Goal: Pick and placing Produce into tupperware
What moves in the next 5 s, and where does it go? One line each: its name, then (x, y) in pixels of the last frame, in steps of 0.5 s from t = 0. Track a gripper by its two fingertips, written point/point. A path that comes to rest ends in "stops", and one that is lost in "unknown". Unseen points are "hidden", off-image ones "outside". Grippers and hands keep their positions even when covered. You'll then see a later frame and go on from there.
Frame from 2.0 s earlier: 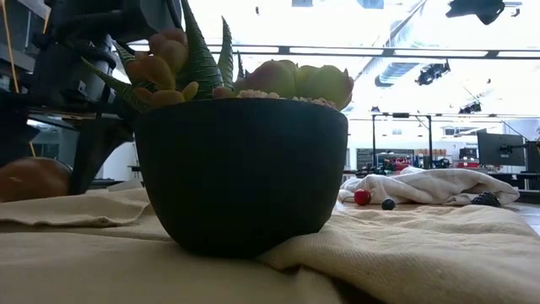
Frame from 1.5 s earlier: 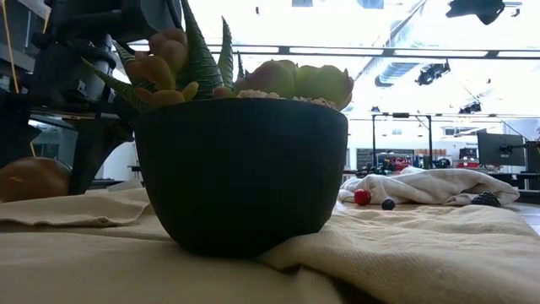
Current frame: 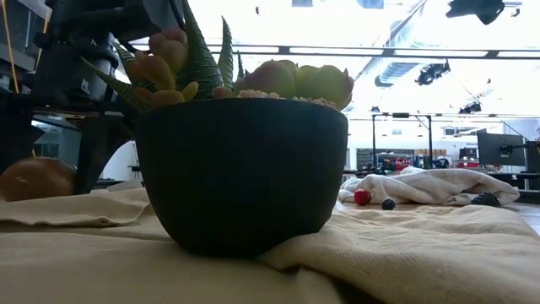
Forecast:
round brown onion: (36, 182) (37, 182) (37, 182) (37, 182) (37, 182) (43, 179) (64, 150) (112, 90) (169, 39) (217, 12) (240, 19)
robot's left gripper: (22, 182)/(88, 183) (22, 182)/(87, 183) (26, 182)/(86, 183) (28, 182)/(86, 183) (29, 182)/(86, 183) (31, 182)/(87, 182) (58, 153)/(111, 149) (112, 93)/(157, 84) (168, 35)/(206, 19) (219, 13)/outside (239, 24)/(260, 7)
robot's right gripper: (450, 11)/(446, 18) (450, 11)/(446, 18) (450, 11)/(446, 18) (450, 11)/(446, 18) (450, 11)/(446, 18) (450, 11)/(446, 18) (449, 10)/(445, 17) (448, 8)/(445, 16) (446, 4)/(442, 12) outside/(438, 3) outside/(433, 0)

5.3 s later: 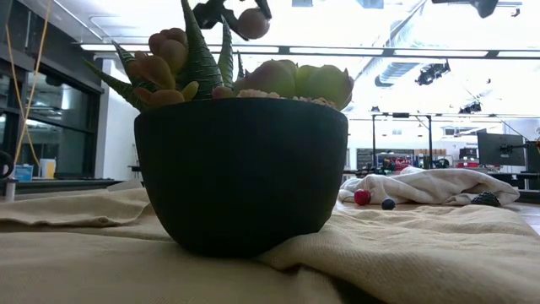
round brown onion: (253, 24) (251, 34) (249, 42) hidden hidden hidden hidden hidden hidden hidden hidden
robot's left gripper: (251, 28)/(270, 9) (249, 39)/(263, 24) (250, 50)/(260, 38) (265, 80)/(274, 70) (270, 111)/(280, 103) (278, 133)/(288, 125) (279, 143)/(289, 135) stops
robot's right gripper: outside/(431, 3) outside/(429, 5) (425, 1)/(427, 9) (415, 14)/(419, 20) (409, 26)/(413, 32) stops

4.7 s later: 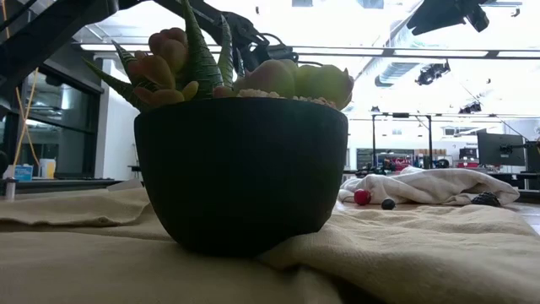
robot's left gripper: (280, 142)/(289, 135) (282, 141)/(286, 137) (283, 121)/(284, 121) (280, 65)/(280, 64) (241, 10)/(241, 10) (203, 10)/(203, 10) (164, 18)/(164, 18) (145, 23)/(145, 23) (118, 17)/(118, 17) (108, 20)/(108, 20) (98, 22)/(98, 22)
robot's right gripper: (407, 30)/(412, 35) (407, 29)/(412, 35) (408, 29)/(412, 35) (413, 25)/(417, 31) (416, 28)/(420, 33) (417, 27)/(420, 33) (432, 50)/(436, 57) (404, 71)/(410, 77) (398, 69)/(406, 72) (406, 88)/(413, 89) (405, 105)/(412, 106)

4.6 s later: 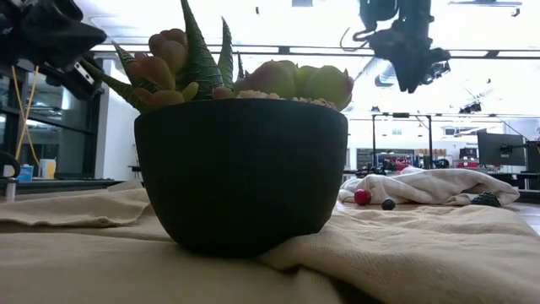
red strawberry: hidden hidden hidden hidden hidden hidden hidden hidden hidden (401, 161) (392, 137)
robot's left gripper: (106, 22)/(105, 22) (98, 23)/(98, 23) (99, 23)/(99, 23) (99, 23)/(99, 23) (102, 26)/(102, 25) (112, 33)/(112, 33) stops
robot's right gripper: (406, 92)/(412, 93) (404, 108)/(413, 109) (392, 131)/(405, 131) (411, 155)/(425, 156) (401, 165)/(416, 165) (400, 174)/(415, 174) (403, 181)/(417, 181) (404, 183)/(416, 182) (405, 183)/(415, 182) (398, 167)/(408, 168) (390, 140)/(400, 142)

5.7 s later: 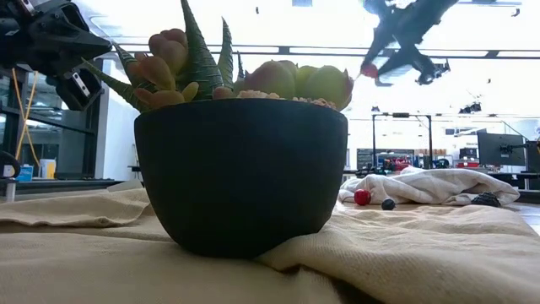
red strawberry: (369, 71) (345, 29) (340, 8) (323, 15) (311, 31) hidden hidden hidden hidden hidden hidden
robot's right gripper: (363, 69)/(371, 77) (340, 25)/(345, 37) (336, 6)/(339, 18) (320, 11)/(325, 21) (302, 48)/(309, 54) (289, 89)/(297, 94) (290, 119)/(298, 123) (287, 151)/(295, 155) (285, 157)/(293, 160) (282, 156)/(294, 160) (295, 128)/(305, 133)

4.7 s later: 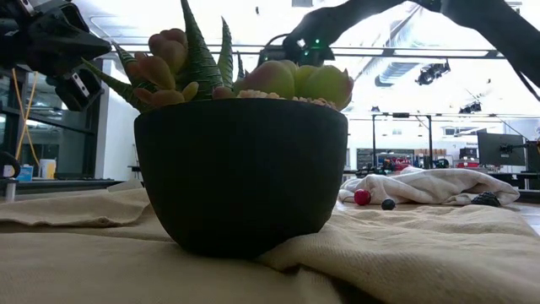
robot's right gripper: (288, 150)/(299, 155) (296, 104)/(306, 111) (329, 33)/(337, 43) outside outside/(448, 12) (484, 32)/(481, 60) (512, 29)/(508, 62) outside outside outside outside

